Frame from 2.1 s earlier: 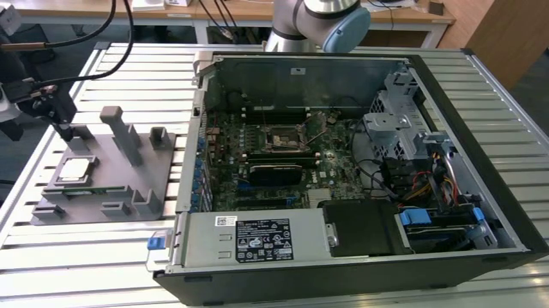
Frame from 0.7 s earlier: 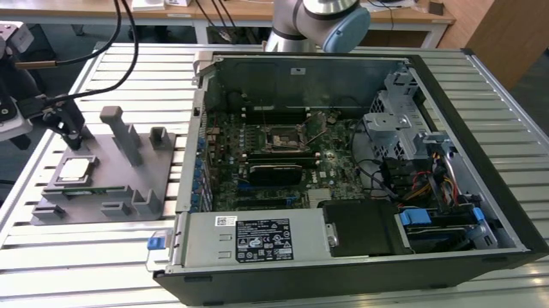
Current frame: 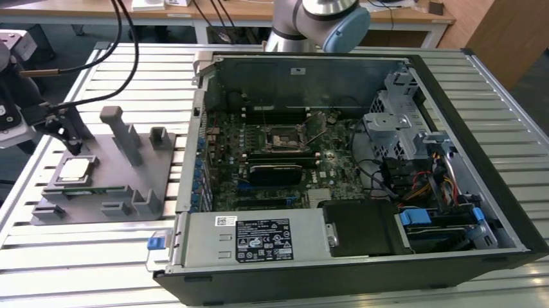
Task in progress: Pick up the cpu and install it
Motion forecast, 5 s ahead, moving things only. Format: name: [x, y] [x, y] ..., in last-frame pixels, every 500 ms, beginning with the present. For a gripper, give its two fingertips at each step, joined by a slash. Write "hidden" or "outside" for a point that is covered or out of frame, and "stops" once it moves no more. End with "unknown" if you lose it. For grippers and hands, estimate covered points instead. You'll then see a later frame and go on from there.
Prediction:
gripper: [79, 155]/[40, 155] [81, 158]/[42, 159] [83, 161]/[46, 161] [84, 164]/[51, 164] [86, 165]/[53, 165] [87, 167]/[55, 167] [90, 168]/[55, 168] [91, 170]/[57, 171] [93, 172]/[59, 172] stops

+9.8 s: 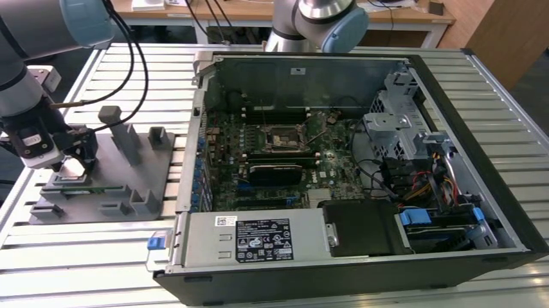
silver square CPU: [73, 169] [73, 169] [73, 169] [72, 169] [70, 166] [68, 165] [66, 163] [64, 162] [62, 160] stops
gripper: [92, 171]/[64, 172] [91, 171]/[63, 172] [91, 171]/[63, 171] [89, 171]/[65, 172] [88, 170]/[64, 170] [86, 168]/[62, 168] [85, 167]/[61, 167] [84, 165]/[59, 165] [82, 163]/[57, 163] stops

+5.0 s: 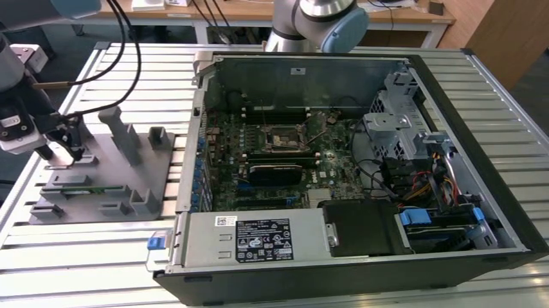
silver square CPU: [60, 157] [59, 156] [58, 154] [57, 154] [56, 153] [55, 152] stops

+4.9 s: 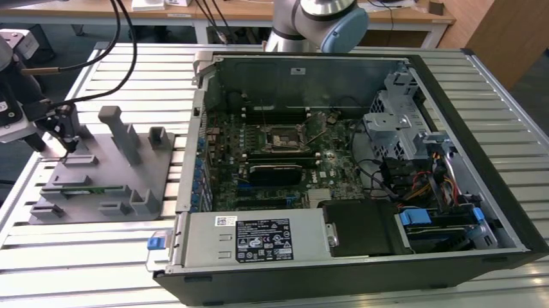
silver square CPU: [52, 150] [52, 149] [52, 148] [51, 147] [47, 144] [44, 141] [41, 138] [37, 134] [33, 131] [31, 129] [30, 127]
gripper: [74, 153]/[48, 153] [74, 152]/[48, 152] [73, 152]/[47, 152] [72, 151]/[46, 151] [70, 148]/[44, 148] [67, 144]/[40, 144] [64, 141]/[37, 140] [61, 137]/[34, 137] [59, 134]/[31, 134] [57, 131]/[28, 131] [56, 130]/[27, 130]

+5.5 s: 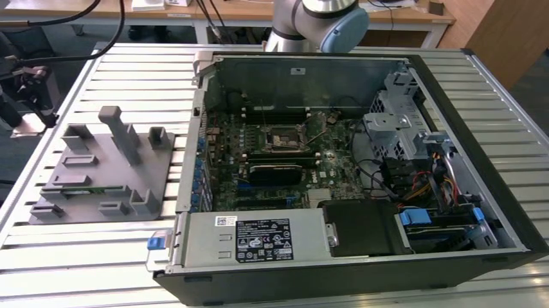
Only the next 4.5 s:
silver square CPU: [29, 126] [27, 123] [24, 121] [22, 119] [19, 115] [15, 110] [11, 105] [6, 98] [3, 91] [0, 86]
gripper: [55, 129]/[26, 129] [53, 127]/[24, 126] [52, 125]/[22, 125] [50, 123]/[20, 122] [47, 119]/[17, 119] [44, 115]/[13, 115] [40, 110]/[9, 110] [35, 104]/[3, 104] [30, 98]/outside [25, 92]/outside

